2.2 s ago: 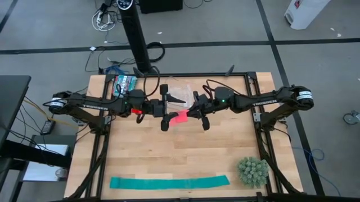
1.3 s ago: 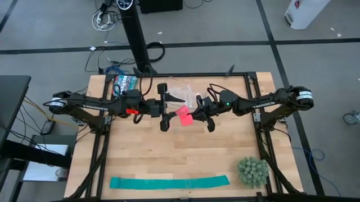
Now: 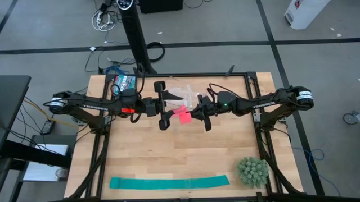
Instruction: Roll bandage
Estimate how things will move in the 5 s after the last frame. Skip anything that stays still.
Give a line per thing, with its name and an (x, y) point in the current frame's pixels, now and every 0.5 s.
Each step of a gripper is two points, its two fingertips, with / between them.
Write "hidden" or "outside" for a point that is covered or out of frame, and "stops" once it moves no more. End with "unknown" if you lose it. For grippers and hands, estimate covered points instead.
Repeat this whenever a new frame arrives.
robot's left gripper: (182, 99)/(184, 110) (185, 106)/(184, 116) (188, 112)/(187, 121) (187, 113)/(186, 122) (186, 106)/(186, 115) (184, 109)/(184, 117) (183, 115)/(183, 123) (178, 109)/(179, 117) (176, 109)/(176, 116) (174, 106)/(175, 113) (176, 106)/(177, 113)
robot's right gripper: (186, 115)/(186, 115) (184, 107)/(184, 107) (184, 103)/(184, 103) (184, 102)/(184, 102) (185, 104)/(185, 104) (185, 105)/(185, 105) (185, 104)/(185, 104) (185, 107)/(185, 107) (188, 107)/(188, 107) stops

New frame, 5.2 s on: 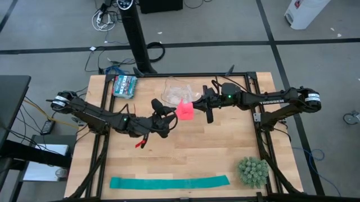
robot's left gripper: (175, 108)/(176, 113) (177, 109)/(177, 110) (176, 107)/(176, 107) (182, 118)/(182, 118) (182, 121)/(183, 124) (178, 123)/(177, 129) (177, 129)/(176, 136) (176, 114)/(177, 121) (181, 113)/(182, 120) stops

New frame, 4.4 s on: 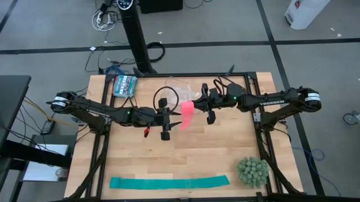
robot's left gripper: (181, 114)/(182, 121) (181, 117)/(181, 124) (184, 112)/(185, 119) (184, 113)/(184, 113) (183, 105)/(183, 105) (184, 102)/(184, 103) (184, 98)/(186, 105) (183, 93)/(187, 102) (184, 95)/(188, 104) (185, 100)/(188, 109) (186, 105)/(188, 114)
robot's right gripper: (188, 104)/(188, 104) (188, 103)/(188, 103) (189, 99)/(189, 99) (189, 100)/(189, 100) (189, 107)/(189, 107) (189, 111)/(189, 111) (189, 111)/(189, 111) (189, 113)/(189, 113) (189, 113)/(189, 113) (189, 110)/(189, 110) (189, 108)/(189, 108)

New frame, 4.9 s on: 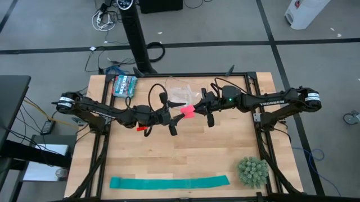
pink elastic band: (188, 111) (188, 111) (188, 111) (188, 110) (187, 110) (188, 111) (188, 112) (188, 111) (186, 104) stops
robot's left gripper: (186, 104)/(188, 113) (185, 103)/(188, 111) (183, 99)/(186, 107) (182, 102)/(185, 109) (178, 108)/(181, 115) (175, 105)/(179, 112) (179, 104)/(182, 112) (183, 109)/(183, 109) (179, 90)/(180, 90) (178, 91)/(178, 91) (176, 87)/(176, 88)
robot's right gripper: (189, 109)/(189, 109) (189, 109)/(189, 109) (189, 109)/(189, 109) (189, 109)/(189, 109) (189, 107)/(189, 107) (189, 109)/(189, 109) (189, 111)/(189, 111) (189, 110)/(189, 110) (189, 111)/(189, 111) (189, 110)/(189, 110) (190, 118)/(190, 118)

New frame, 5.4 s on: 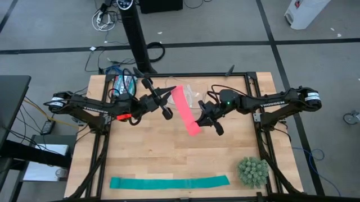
robot's left gripper: (176, 87)/(176, 87) (176, 88)/(176, 88) (182, 103)/(182, 103) (183, 113)/(183, 113) (184, 116)/(184, 116) (184, 119)/(183, 119) (183, 119)/(183, 119) (184, 119)/(184, 119) (188, 118)/(188, 118) (187, 114)/(187, 114) (186, 110)/(186, 111)
robot's right gripper: (194, 127)/(194, 127) (192, 115)/(192, 115) (191, 102)/(191, 102) (191, 98)/(191, 98) (192, 93)/(192, 93) (192, 89)/(192, 89) (191, 96)/(191, 96) (191, 91)/(191, 91) (190, 94)/(190, 94) (190, 95)/(190, 95) (190, 104)/(190, 104)

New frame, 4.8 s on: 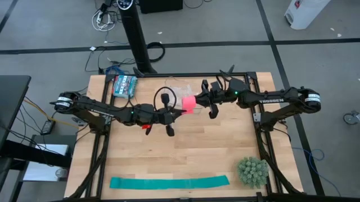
pink elastic band: (188, 104) (189, 108) (188, 108) (187, 113) (189, 118) (191, 122) (193, 127) (187, 126) (186, 123) stops
robot's left gripper: (186, 111)/(186, 111) (186, 110)/(186, 112) (184, 110)/(185, 118) (182, 113)/(182, 120) (179, 119)/(180, 126) (175, 118)/(176, 125) (178, 117)/(179, 125) (179, 115)/(180, 122) (178, 114)/(180, 121) (179, 115)/(180, 122) (180, 118)/(180, 118)
robot's right gripper: (190, 100)/(190, 100) (190, 106)/(190, 106) (189, 106)/(189, 106) (189, 110)/(189, 110) (188, 114)/(188, 114) (193, 116)/(193, 116) (194, 122)/(194, 122) (189, 121)/(189, 121) (186, 118)/(186, 118) (186, 119)/(185, 119) (187, 125)/(185, 120)

